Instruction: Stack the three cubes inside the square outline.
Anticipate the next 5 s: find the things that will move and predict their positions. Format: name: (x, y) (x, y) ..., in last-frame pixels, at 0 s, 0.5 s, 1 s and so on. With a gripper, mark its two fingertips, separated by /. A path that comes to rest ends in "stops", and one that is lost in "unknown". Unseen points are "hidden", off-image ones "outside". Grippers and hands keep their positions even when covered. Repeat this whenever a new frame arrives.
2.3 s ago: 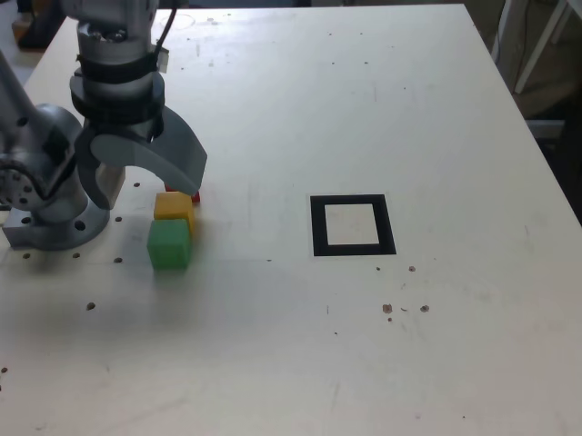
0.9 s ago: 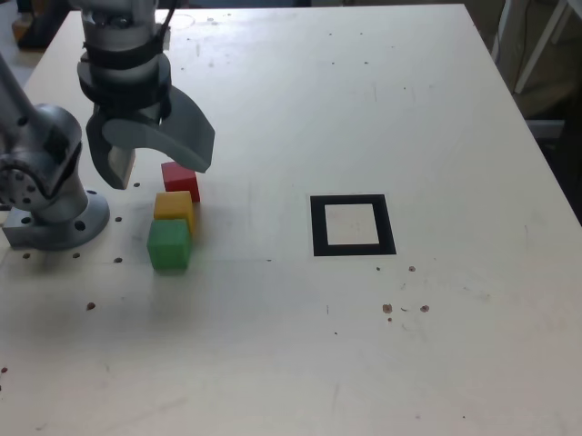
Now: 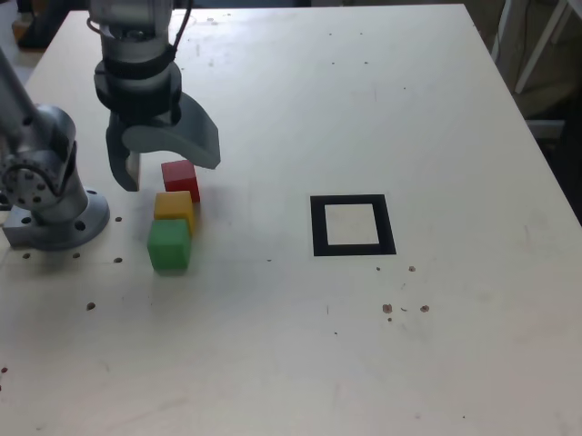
red cube: (181, 182) (181, 182) (180, 182) (174, 182) (181, 175) (235, 140) (282, 144) (307, 166) (328, 189) (346, 210) (346, 213)
gripper: (215, 178)/(139, 177) (221, 188)/(150, 185) (189, 192)/(158, 191) (186, 191)/(160, 191) (192, 187)/(166, 185) (251, 149)/(225, 148) (303, 157)/(276, 154) (334, 188)/(306, 184) (350, 209)/(323, 205) (363, 222)/(330, 218) (399, 224)/(324, 213)

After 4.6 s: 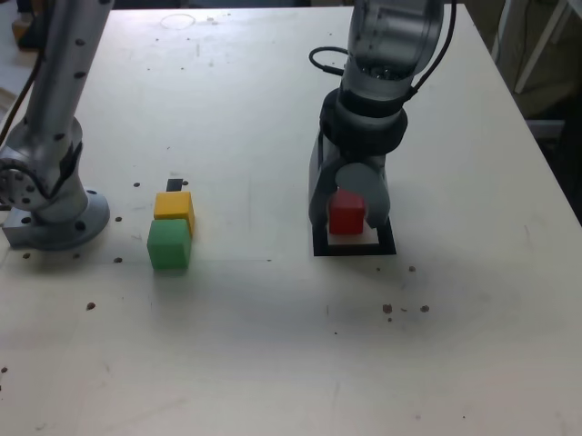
yellow cube: (174, 214) (174, 214) (174, 214) (174, 214) (174, 214) (175, 215) (176, 215) (171, 213) (208, 190) (275, 160) (328, 170)
gripper: (383, 225)/(329, 217) (400, 220)/(324, 209) (337, 159)/(257, 145) (254, 163)/(173, 149) (225, 203)/(146, 192) (212, 225)/(155, 216) (185, 223)/(160, 219) (184, 222)/(159, 218) (219, 186)/(194, 182) (286, 163)/(260, 159) (347, 179)/(321, 174)

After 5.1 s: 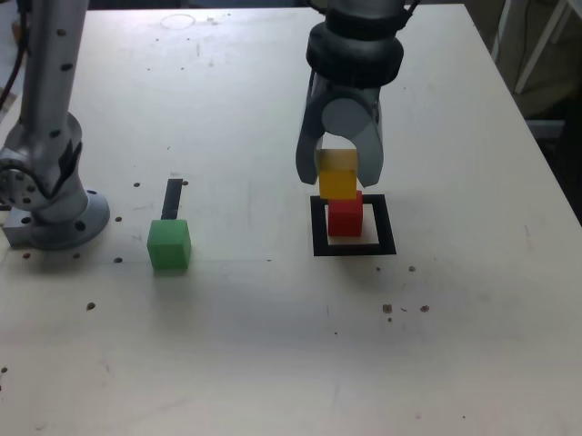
yellow cube: (337, 173) (345, 184) (346, 183) (343, 189) stops
green cube: (169, 244) (169, 244) (169, 244) (169, 244) (169, 244) (169, 244) (169, 244) (169, 244) (169, 243) (171, 236) (173, 229)
gripper: (350, 183)/(324, 178) (356, 193)/(331, 187) (400, 200)/(327, 183) (397, 197)/(318, 178) (336, 163)/(254, 147) (247, 192)/(163, 174) (217, 234)/(132, 213) (208, 260)/(126, 239) (194, 275)/(138, 260) (169, 271)/(144, 264) (172, 269)/(146, 262)

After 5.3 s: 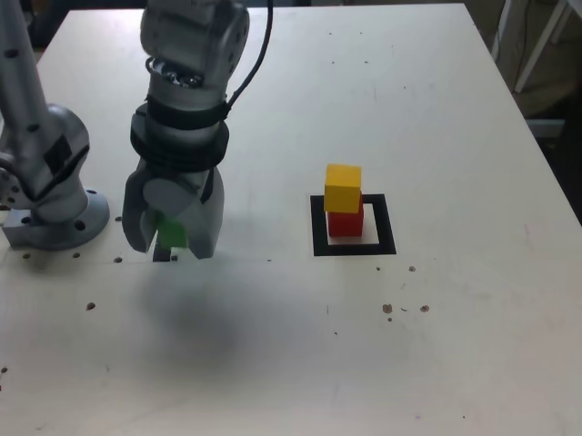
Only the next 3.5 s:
green cube: (174, 224) (216, 174) (271, 154) (323, 147) (340, 150) (346, 159) stops
gripper: (186, 249)/(160, 242) (226, 199)/(198, 191) (285, 182)/(258, 174) (335, 177)/(308, 169) (349, 179)/(323, 172) (408, 194)/(324, 170) (393, 156)/(306, 135) (305, 132)/(216, 114)

